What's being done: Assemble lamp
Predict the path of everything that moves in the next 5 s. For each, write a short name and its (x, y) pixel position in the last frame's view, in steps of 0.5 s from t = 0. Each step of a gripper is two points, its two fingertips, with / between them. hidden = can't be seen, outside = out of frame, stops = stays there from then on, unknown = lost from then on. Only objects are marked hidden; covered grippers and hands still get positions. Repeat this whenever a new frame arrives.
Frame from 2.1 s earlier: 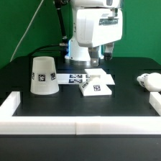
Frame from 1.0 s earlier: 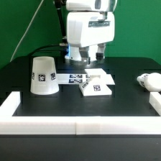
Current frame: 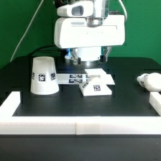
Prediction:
white lamp base: (95, 83) (95, 83) (95, 83) (95, 83) (95, 83) (95, 84) (96, 85) (108, 95) (123, 100) (138, 105) (145, 107)
gripper: (79, 64)/(101, 62) (79, 64)/(103, 63) (79, 68)/(103, 67) (82, 70)/(105, 69) (84, 74)/(106, 73) (85, 75)/(102, 73) (86, 75)/(103, 74) (96, 84)/(115, 81) (112, 91)/(133, 89) (130, 100)/(154, 98) (136, 101)/(160, 99)

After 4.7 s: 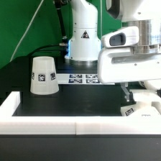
gripper: (133, 101)/(158, 99) (134, 101)/outside (130, 99)/outside (127, 69)/(156, 66) (143, 65)/outside (149, 67)/outside (146, 72)/outside (151, 73)/outside (149, 73)/outside (144, 75)/outside (143, 75)/outside

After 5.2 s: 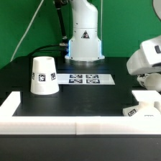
white light bulb: (151, 82) (151, 82) (151, 82) (149, 77) (147, 64) (145, 58) (146, 52) (143, 50) (146, 48) (148, 51) (153, 55)
gripper: (143, 76)/outside (143, 84)/outside (143, 87)/outside (142, 86)/(159, 81) (138, 66)/(157, 61) (136, 64)/(155, 58) (138, 56)/(158, 51) (134, 53)/(155, 49) (132, 48)/(154, 47) (141, 49)/outside (142, 52)/outside

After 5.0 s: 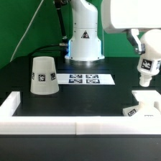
white light bulb: (153, 55) (152, 60) (153, 63) (154, 66) (153, 70) (151, 73) (149, 73) (149, 73) (150, 73) (151, 72) (151, 72)
gripper: (142, 52)/outside (142, 58)/outside (144, 61)/outside (144, 65)/outside (145, 70)/outside (142, 71)/outside (140, 70)/outside (138, 63)/outside (142, 53)/outside (142, 57)/outside (139, 63)/outside

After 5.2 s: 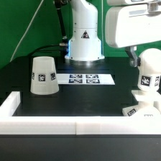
gripper: (139, 65)/outside (141, 67)/outside (140, 66)/outside (138, 65)/outside (141, 64)/outside (140, 64)/outside (140, 63)/outside (140, 64)/outside (148, 67)/outside (151, 72)/(160, 67) (149, 73)/(158, 68)

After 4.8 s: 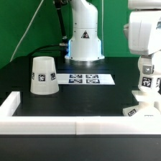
white light bulb: (151, 73) (151, 73) (151, 73) (150, 74) (149, 74) (149, 74) stops
gripper: (150, 73)/(157, 68) (146, 73)/(159, 68) (141, 72)/outside (139, 71)/outside (135, 70)/outside (142, 68)/outside (141, 68)/outside (138, 69)/outside (136, 71)/outside (140, 71)/outside (148, 72)/(160, 68)

